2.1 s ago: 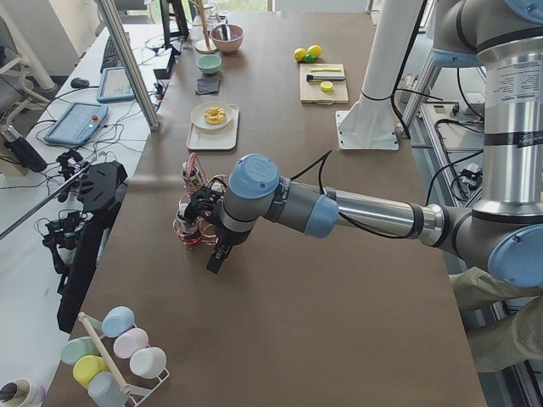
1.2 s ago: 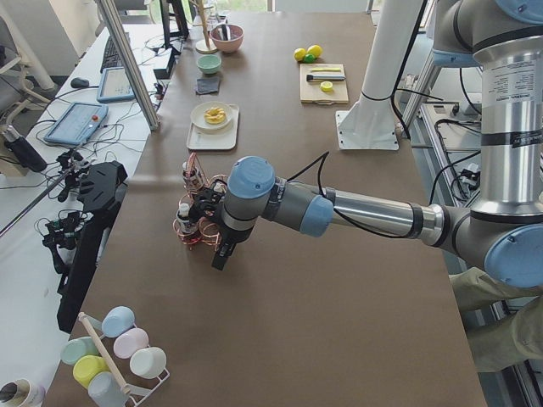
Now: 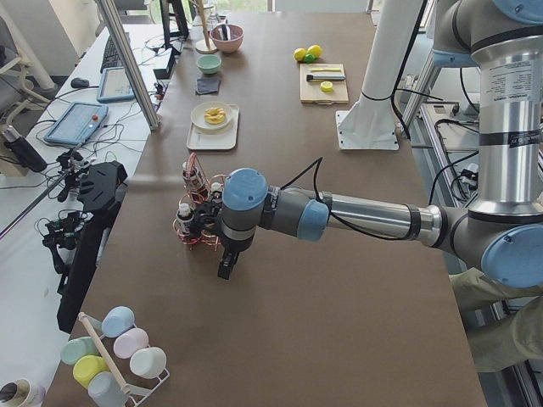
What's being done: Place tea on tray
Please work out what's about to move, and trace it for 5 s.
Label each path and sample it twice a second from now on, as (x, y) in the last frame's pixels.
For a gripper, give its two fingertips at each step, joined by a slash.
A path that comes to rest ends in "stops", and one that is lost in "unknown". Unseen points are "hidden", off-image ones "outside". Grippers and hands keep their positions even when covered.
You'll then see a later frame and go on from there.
tea bottle with white cap: (218, 203) (218, 203) (218, 203) (218, 203) (218, 203) (218, 203) (218, 203) (218, 203) (216, 200) (209, 186) (215, 165)
robot's left gripper: (226, 273)/(238, 245) (234, 279)/(245, 250) (241, 275)/(250, 245) (238, 258)/(247, 229) (226, 216)/(236, 191) (221, 193)/(229, 172) (217, 196)/(224, 177) (215, 195)/(222, 179) (213, 188)/(216, 180) (203, 171)/(207, 164) (204, 141)/(208, 134)

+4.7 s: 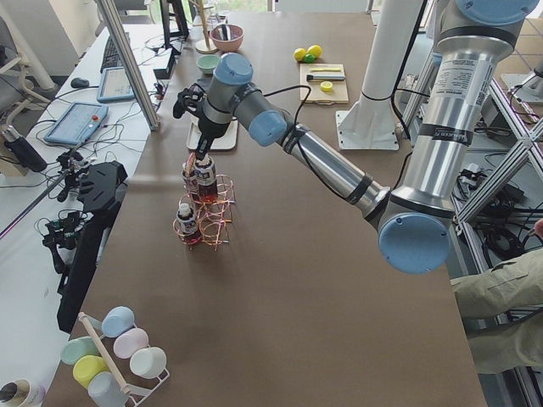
tea bottle with white cap: (206, 179) (220, 157) (240, 133) (259, 109) (274, 107) (279, 108) (282, 109) stops
robot's left gripper: (199, 159)/(203, 152) (213, 133)/(217, 126) (231, 99)/(234, 93) (252, 83)/(254, 78) (270, 86)/(271, 82) (277, 91)/(279, 87) (279, 93)/(281, 89) (279, 95)/(282, 85) (277, 88)/(281, 75) (261, 96)/(265, 82) (236, 120)/(243, 105)
robot's right gripper: (275, 1)/outside (275, 1)/outside (275, 1)/outside (276, 1)/outside (276, 2)/outside (276, 2)/outside (276, 2)/outside (276, 2)/outside (264, 3)/outside (260, 35)/(262, 30) (271, 61)/(274, 54)

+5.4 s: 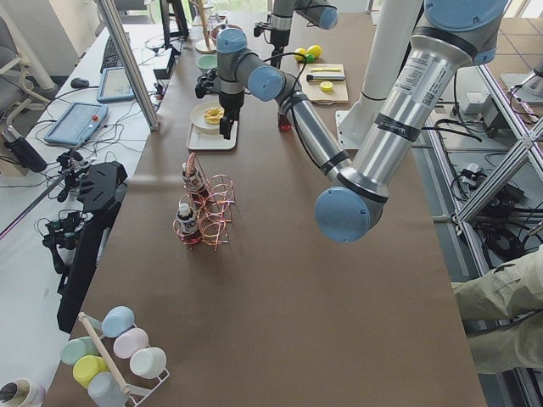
tea bottle with white cap: (285, 110) (285, 110) (285, 110) (285, 110) (283, 110) hidden hidden (210, 123) stops
robot's left gripper: (228, 138)/(236, 121) (228, 141)/(236, 124) (228, 140)/(236, 123) (229, 141)/(237, 123) (229, 142)/(237, 124) (226, 162)/(234, 143) (226, 204)/(233, 179) (235, 220)/(240, 193) (243, 221)/(247, 194) stops
robot's right gripper: (273, 77)/(277, 69) (275, 90)/(278, 81) (280, 94)/(282, 85) (281, 94)/(282, 90) (277, 92)/(278, 88) (254, 88)/(255, 84) (221, 95)/(223, 91) (206, 102)/(207, 97) (204, 106)/(205, 102) (203, 108)/(205, 98) (203, 82)/(205, 71)

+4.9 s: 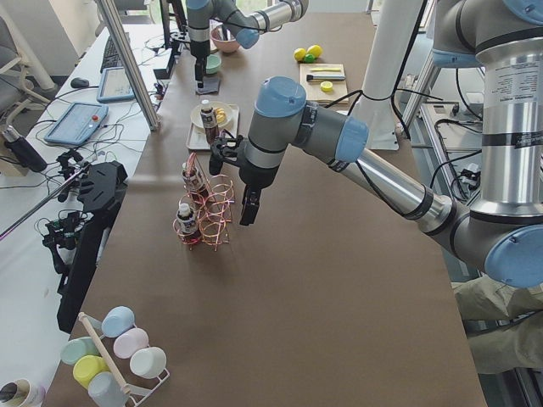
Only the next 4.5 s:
robot's left gripper: (244, 224)/(248, 196) (239, 232)/(243, 204) (235, 233)/(240, 205) (238, 251)/(241, 222) (251, 269)/(249, 240) (254, 269)/(249, 241) (266, 285)/(263, 255) (268, 289)/(267, 259) (263, 293)/(264, 263) (257, 302)/(259, 270)
robot's right gripper: (201, 87)/(204, 75) (224, 46)/(222, 36) (242, 18)/(237, 9) (256, 2)/outside (263, 3)/outside stops

